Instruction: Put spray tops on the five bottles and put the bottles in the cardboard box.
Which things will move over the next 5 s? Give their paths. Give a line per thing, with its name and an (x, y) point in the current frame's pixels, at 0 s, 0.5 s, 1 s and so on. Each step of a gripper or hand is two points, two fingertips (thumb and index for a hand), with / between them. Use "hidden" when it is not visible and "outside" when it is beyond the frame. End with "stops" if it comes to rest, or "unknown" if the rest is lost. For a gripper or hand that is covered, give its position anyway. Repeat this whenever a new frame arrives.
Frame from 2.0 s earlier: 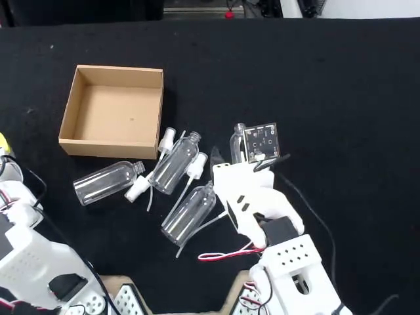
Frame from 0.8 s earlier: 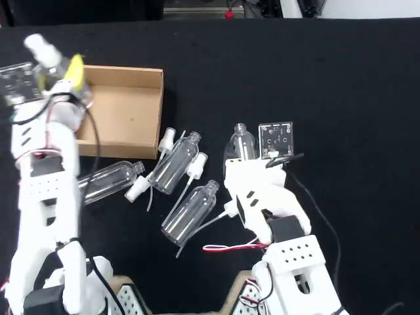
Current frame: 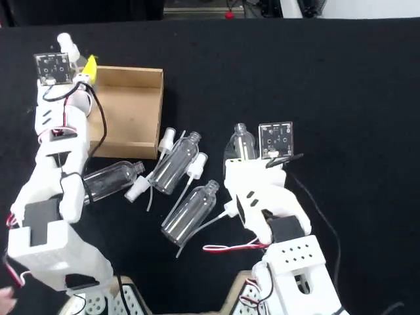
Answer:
clear bottle with white spray top: (77, 70) (85, 68) (89, 68) (89, 70) (89, 70) (91, 72) stops
left gripper: (62, 58)/(93, 55) (69, 56)/(99, 56) (72, 56)/(104, 53) (73, 57)/(103, 54) (72, 58)/(103, 54) (71, 61)/(106, 56) (70, 63)/(108, 58) (57, 88)/(98, 84) (45, 113)/(88, 109) (17, 113)/(59, 107) (16, 119)/(56, 116)
human hand on the left: (14, 302)/(12, 290) (14, 294)/(28, 289) (19, 287)/(30, 274) (18, 293)/(35, 282) (16, 295)/(31, 285) (9, 305)/(21, 298) (3, 314)/(10, 310) outside outside outside outside

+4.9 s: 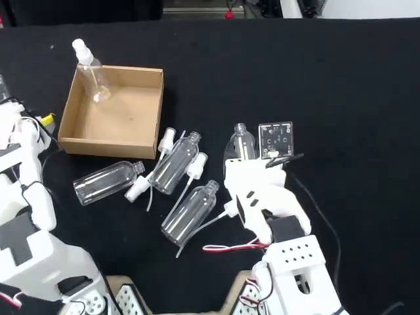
clear plastic bottle: (108, 182) (108, 182) (108, 182) (108, 182) (108, 182) (110, 182) (111, 182) (108, 183) (73, 197) (17, 223) (2, 232)
white spray top: (163, 153) (170, 150) stops
left gripper: (13, 118)/(53, 114) (28, 122)/(68, 124) (19, 126)/(61, 124) (50, 149)/(82, 162) (81, 164)/(105, 189) (94, 165)/(115, 192) (103, 168)/(120, 195) (101, 172)/(115, 198) (63, 189)/(81, 213) (10, 222)/(42, 233) (0, 222)/(18, 224)

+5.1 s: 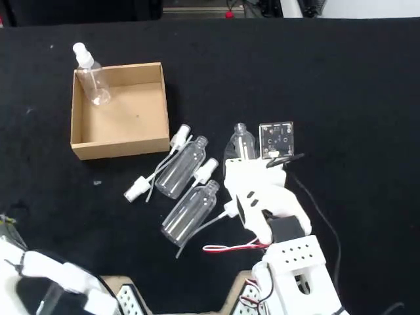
clear plastic bottle: (1, 233) hidden hidden hidden hidden hidden hidden (21, 223) (13, 228) (11, 231) (11, 232)
clear plastic bottle: (182, 169) (182, 169) (182, 169) (182, 169) (182, 169) (182, 169) (182, 169) (182, 169) (182, 169) (182, 169) (188, 178)
left gripper: (0, 220)/(14, 220) (0, 211)/(18, 216) (0, 205)/(21, 212) (0, 204)/(24, 214) (0, 204)/(21, 216) (0, 202)/(20, 211) (0, 199)/(16, 199) (0, 197)/(14, 193) (0, 205)/(5, 202) (0, 208)/(3, 207) (0, 209)/(3, 207)
right gripper: (230, 141)/(243, 144) (230, 141)/(243, 144) (230, 141)/(243, 144) (230, 141)/(243, 144) (230, 141)/(243, 144) (217, 152)/(230, 152) (187, 180)/(198, 173) (160, 205)/(164, 187) (150, 202)/(147, 179) (145, 193)/(140, 180) (139, 178)/(136, 167)

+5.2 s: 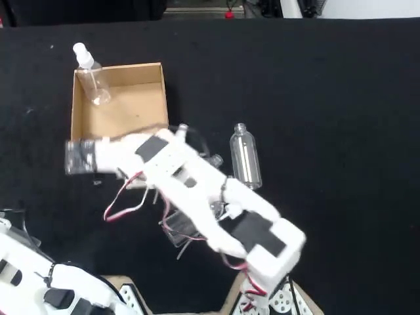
clear plastic bottle: (11, 232) (46, 194) (81, 173) (116, 156) (125, 151) (138, 150) (164, 158) (173, 159) (172, 155) (171, 152) (171, 152)
white spray top: hidden (199, 56) (214, 47) (233, 35) (225, 38) (210, 59) (239, 68) (234, 62) (208, 62) (195, 65) (184, 76)
left gripper: (0, 209)/(3, 207) (25, 165)/(51, 165) (61, 149)/(93, 150) (99, 141)/(134, 141) (109, 137)/(143, 138) (124, 134)/(158, 139) (152, 140)/(186, 151) (162, 141)/(195, 154) (161, 134)/(195, 147) (158, 127)/(193, 140) (158, 127)/(193, 141)
right gripper: (136, 172)/(134, 160) (169, 66)/(191, 54) (195, 30)/(223, 24) (220, 12)/(248, 14) (211, 15)/(242, 19) (196, 38)/(229, 41) (225, 51)/(260, 53) (222, 43)/(253, 46) (197, 39)/(226, 41) (182, 40)/(212, 41) (170, 56)/(198, 57)

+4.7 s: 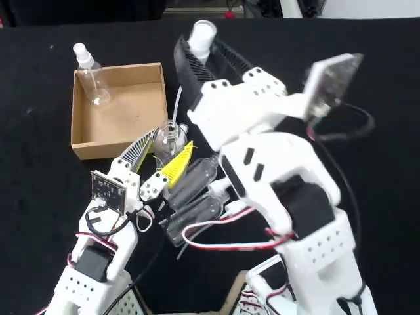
clear plastic bottle: (171, 152) (171, 152) (171, 153) (171, 152) (158, 141) (125, 115) (119, 91) (133, 83) (142, 77) (144, 82) (140, 79)
white spray top: (195, 63) (177, 85) (171, 118) (169, 131) (152, 120) (111, 92) (104, 58) (123, 54) (134, 51) (140, 57) (136, 54)
left gripper: (158, 127)/(193, 140) (158, 127)/(192, 142) (157, 128)/(192, 142) (157, 128)/(192, 141) (142, 119)/(178, 128) (101, 96)/(141, 97) (95, 71)/(133, 69) (114, 64)/(148, 62) (125, 60)/(156, 60) (129, 64)/(160, 65) (125, 61)/(155, 61)
right gripper: (181, 37)/(213, 38) (162, 68)/(188, 70) (153, 107)/(178, 96) (185, 110)/(212, 98) (226, 108)/(252, 103) (238, 133)/(254, 132) (243, 144)/(255, 145) stops
human hand on the left: outside outside outside outside outside outside outside outside (102, 314)/(117, 310) (102, 314)/(117, 304) (104, 314)/(123, 291)

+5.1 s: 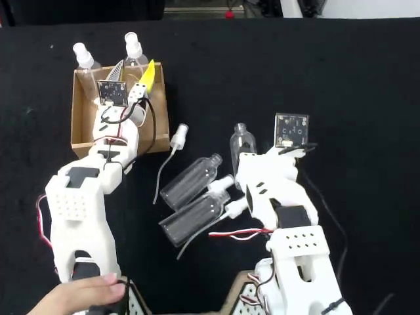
clear plastic bottle: (139, 77) (145, 77) (151, 77) stops
white spray top: (135, 53) (142, 53) (149, 53) (152, 53) (150, 54) (148, 55) stops
left gripper: (123, 60)/(154, 60) (131, 59)/(161, 59) (137, 58)/(167, 59) (139, 58)/(172, 60) (137, 58)/(174, 62) (131, 67)/(168, 70) (124, 76)/(163, 79) (117, 89)/(157, 92) (126, 127)/(165, 134) (159, 154)/(193, 169) (180, 164)/(213, 180)
right gripper: (244, 143)/(256, 145) (244, 143)/(256, 145) (244, 143)/(256, 145) (244, 143)/(256, 145) (244, 143)/(256, 145) (244, 143)/(256, 145) (244, 143)/(256, 145) (244, 143)/(256, 145) (251, 142)/(263, 144) (264, 140)/(275, 142) (266, 139)/(278, 142)
human hand on the left: (105, 314)/(124, 289) (124, 314)/(137, 288) (140, 313)/(147, 288) (133, 314)/(145, 289) (118, 314)/(131, 291) outside outside outside outside outside outside

